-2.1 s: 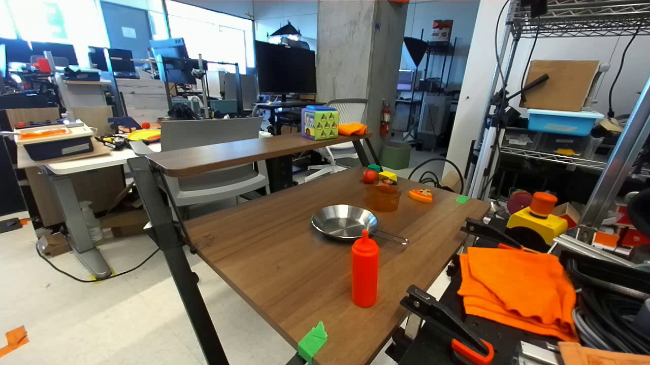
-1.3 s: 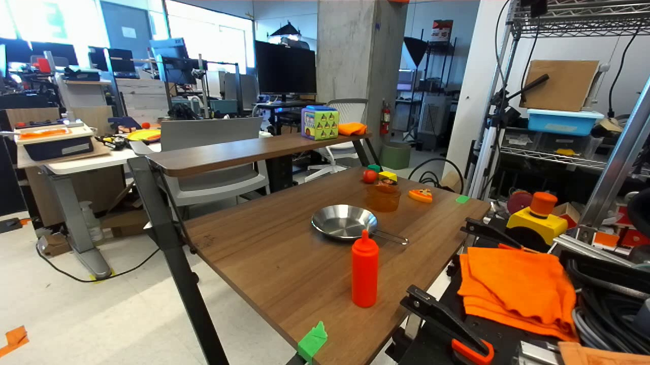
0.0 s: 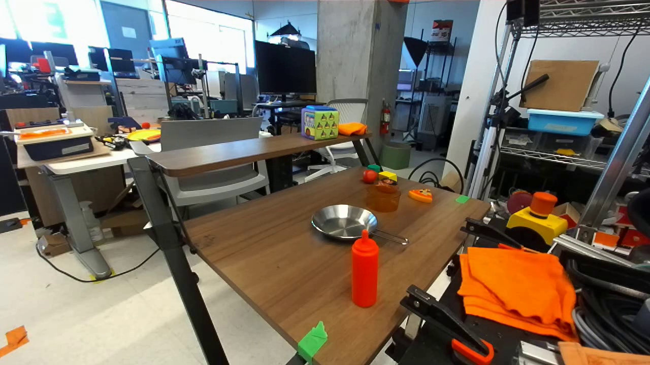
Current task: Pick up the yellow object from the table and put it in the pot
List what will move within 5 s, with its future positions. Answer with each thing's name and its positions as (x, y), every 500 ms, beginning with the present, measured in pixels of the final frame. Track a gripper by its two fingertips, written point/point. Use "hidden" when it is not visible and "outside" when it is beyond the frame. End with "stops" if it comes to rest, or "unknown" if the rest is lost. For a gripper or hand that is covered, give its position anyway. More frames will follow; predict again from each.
gripper: (532, 25)/(516, 20) (526, 16)/(504, 12) outside (480, 13)/(455, 7) (468, 26)/(446, 24) (463, 37)/(451, 45) (469, 44)/(452, 44) (487, 40)/(457, 40) (492, 28)/(454, 23) (462, 33)/(425, 24) (446, 49)/(409, 46)

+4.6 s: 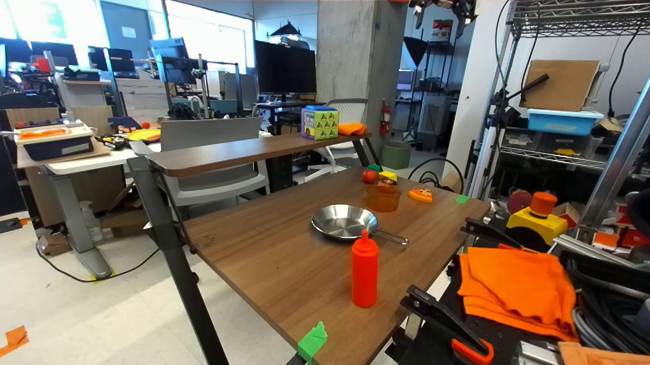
gripper: (458, 37)/(421, 29) (444, 52)/(407, 49) (440, 62)/(405, 63) (431, 60)/(400, 63) (425, 56)/(393, 56) (435, 58)/(402, 59) (443, 65)/(410, 67) (433, 78)/(401, 83) (423, 68)/(392, 72) (418, 62)/(386, 63) (426, 72)/(394, 77)

